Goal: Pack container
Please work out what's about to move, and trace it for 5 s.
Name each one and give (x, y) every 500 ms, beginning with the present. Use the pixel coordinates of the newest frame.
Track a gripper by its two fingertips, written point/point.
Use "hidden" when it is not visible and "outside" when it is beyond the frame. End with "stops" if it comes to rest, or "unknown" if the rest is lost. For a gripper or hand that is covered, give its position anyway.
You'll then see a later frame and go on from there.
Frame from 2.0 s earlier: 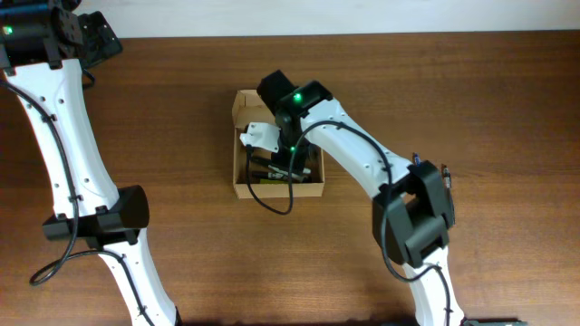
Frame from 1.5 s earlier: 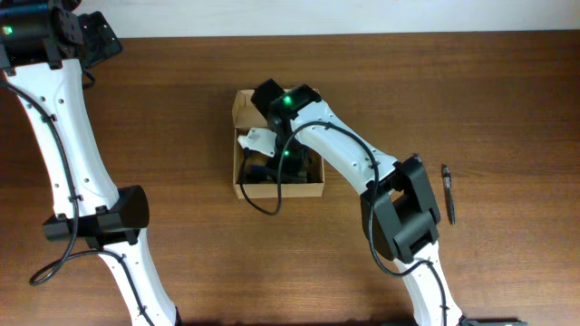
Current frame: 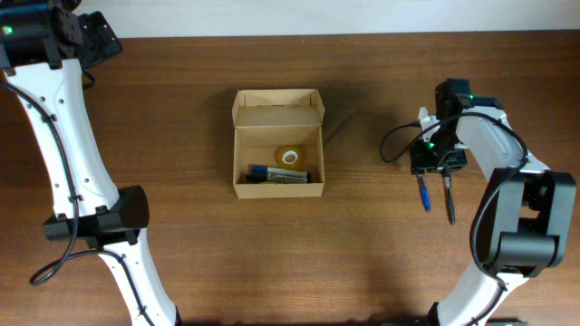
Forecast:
blue pen: (421, 184) (421, 184) (421, 184) (412, 185) (351, 177) (289, 168) (278, 176) stops
right gripper: (414, 172)/(425, 171) (414, 174)/(425, 173) (418, 178)/(423, 177) (409, 179)/(414, 178) (348, 175)/(351, 172) (287, 170)/(288, 165) (272, 171)/(274, 164) (364, 98)/(363, 82) (403, 109)/(403, 95) (422, 145)/(425, 137) (441, 181)/(447, 179)

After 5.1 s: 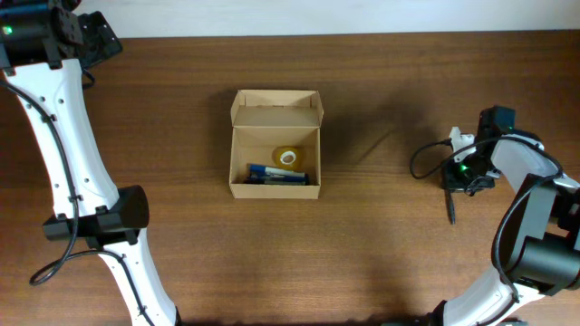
cardboard box with hinged lid: (275, 146) (275, 146) (275, 146) (275, 146) (275, 146) (275, 146) (275, 146) (275, 146) (275, 146) (275, 138) (275, 131)
black pen: (449, 194) (424, 128) (330, 146) (274, 159) (274, 166) stops
left gripper: (118, 47)/(101, 16) (118, 47)/(101, 16) (118, 47)/(101, 16) (118, 47)/(101, 16) (118, 47)/(101, 16) (119, 48)/(103, 17) (123, 53)/(108, 19) (159, 82)/(151, 62) (209, 118)/(208, 115) (217, 108)/(216, 105) (224, 99)/(224, 96)
right gripper: (445, 188)/(451, 187) (420, 120)/(425, 118) (326, 144)/(329, 140) (268, 153)/(270, 148) (264, 140)/(268, 133) (281, 124)/(285, 116) (379, 96)/(380, 90) (393, 104)/(394, 100) (349, 129)/(350, 126) (340, 119)/(341, 116) (331, 109)/(332, 106)

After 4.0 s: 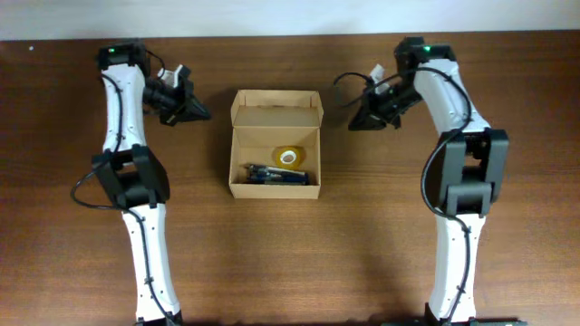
cardboard box with hinged lid: (275, 146) (275, 138) (275, 131) (275, 123) (272, 141) (273, 155) stops
left gripper: (209, 118)/(208, 115) (217, 108)/(216, 105) (224, 99)/(224, 96) (232, 90)/(232, 86) (239, 77)/(238, 74) (225, 61)/(224, 58) (208, 104)/(209, 101) (229, 153)/(230, 149) (237, 167)/(238, 164) stops
right gripper: (349, 129)/(350, 126) (340, 119)/(341, 116) (331, 109)/(332, 106) (323, 100)/(323, 96) (306, 91)/(306, 88) (297, 118)/(298, 114) (285, 148)/(287, 145) (305, 153)/(306, 150) (310, 163)/(312, 160) (310, 162)/(312, 159) (307, 158)/(309, 155)

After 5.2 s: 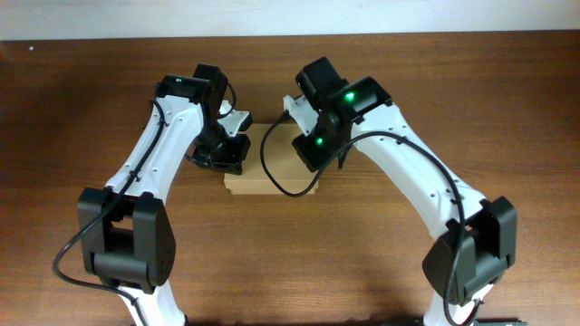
left gripper: (237, 171)/(238, 168) (237, 175)/(238, 171) (232, 121)/(233, 117) (160, 83)/(160, 79) (117, 83)/(116, 77) (98, 79)/(96, 71) (67, 176)/(57, 150) (116, 187)/(101, 142) (121, 188)/(106, 142) stops
right gripper: (305, 160)/(307, 157) (306, 168)/(308, 165) (326, 134)/(327, 129) (394, 112)/(395, 108) (447, 115)/(449, 97) (500, 114)/(506, 71) (505, 204)/(516, 150) (465, 267)/(461, 220) (459, 271)/(454, 225) (463, 244)/(485, 213) (457, 192)/(527, 193)

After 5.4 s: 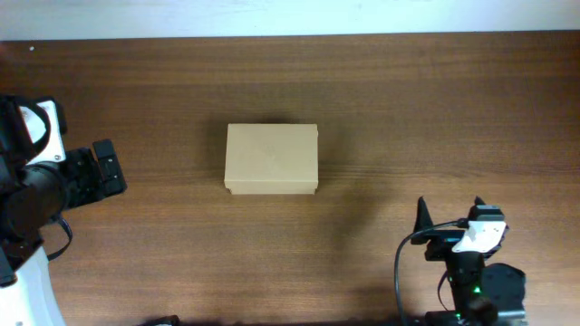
left gripper: (121, 188)/(106, 142) (121, 188)/(106, 142) (121, 188)/(106, 142) (145, 195)/(112, 168) (170, 202)/(119, 194) (188, 209)/(128, 212) (197, 216)/(143, 218) (200, 219)/(149, 221) stops
right gripper: (421, 197)/(478, 197) (411, 203)/(463, 203) stops

